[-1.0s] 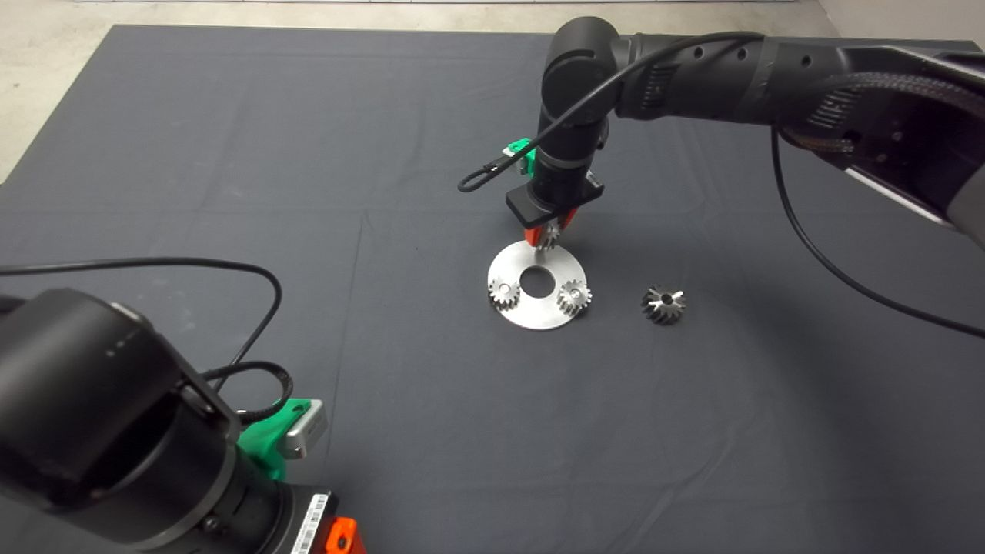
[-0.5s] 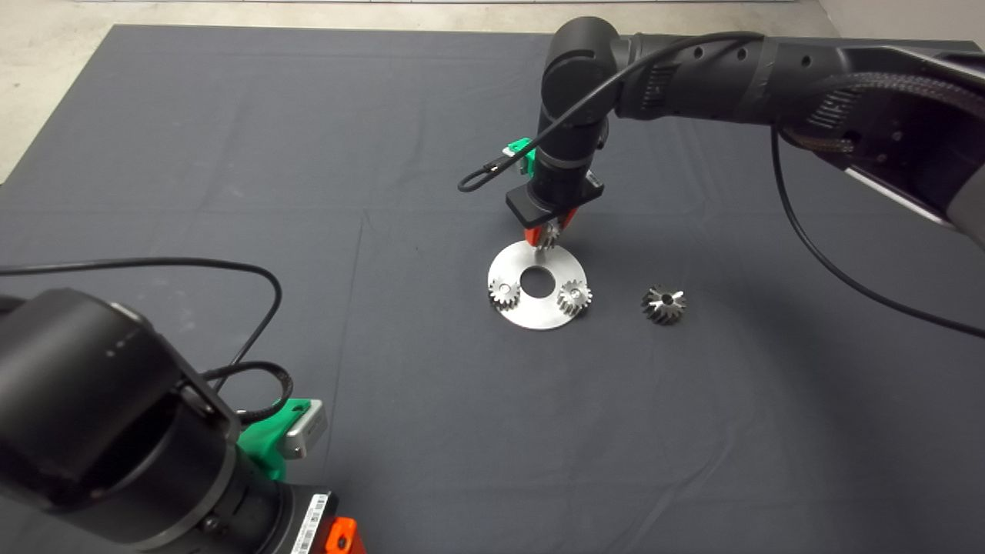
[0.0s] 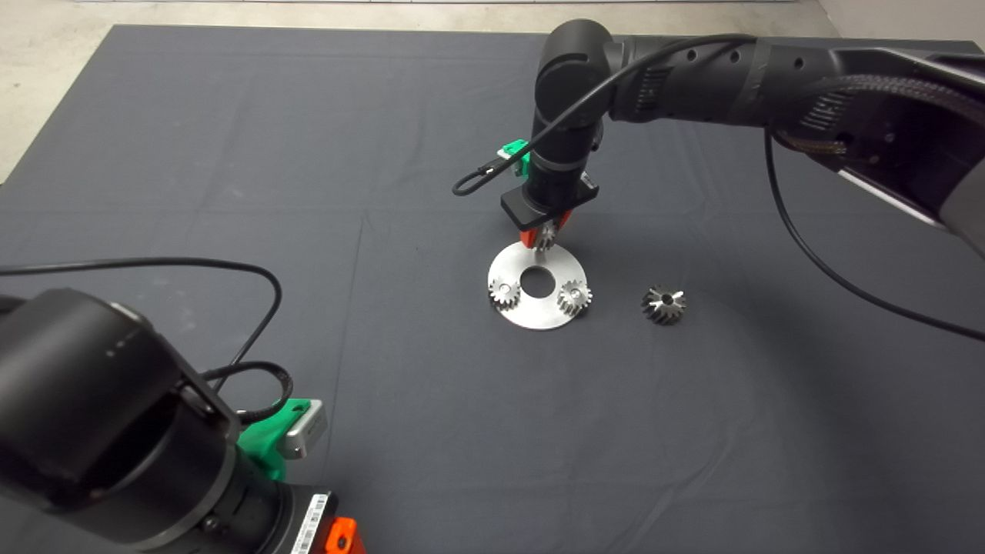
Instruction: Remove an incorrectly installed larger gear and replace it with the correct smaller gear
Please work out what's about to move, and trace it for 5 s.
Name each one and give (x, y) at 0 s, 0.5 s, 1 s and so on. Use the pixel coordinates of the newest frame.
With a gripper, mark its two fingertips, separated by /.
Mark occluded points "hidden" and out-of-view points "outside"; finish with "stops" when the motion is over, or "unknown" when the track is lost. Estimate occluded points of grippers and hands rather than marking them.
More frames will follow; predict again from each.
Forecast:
robot's right gripper: (530, 242)/(552, 231) (529, 238)/(551, 227) (529, 243)/(551, 232) (529, 244)/(551, 233) (531, 241)/(553, 230) (532, 240)/(554, 230) (531, 245)/(553, 235) (532, 245)/(554, 235) (531, 245)/(557, 233) (526, 231)/(558, 215) (586, 256)/(626, 226)

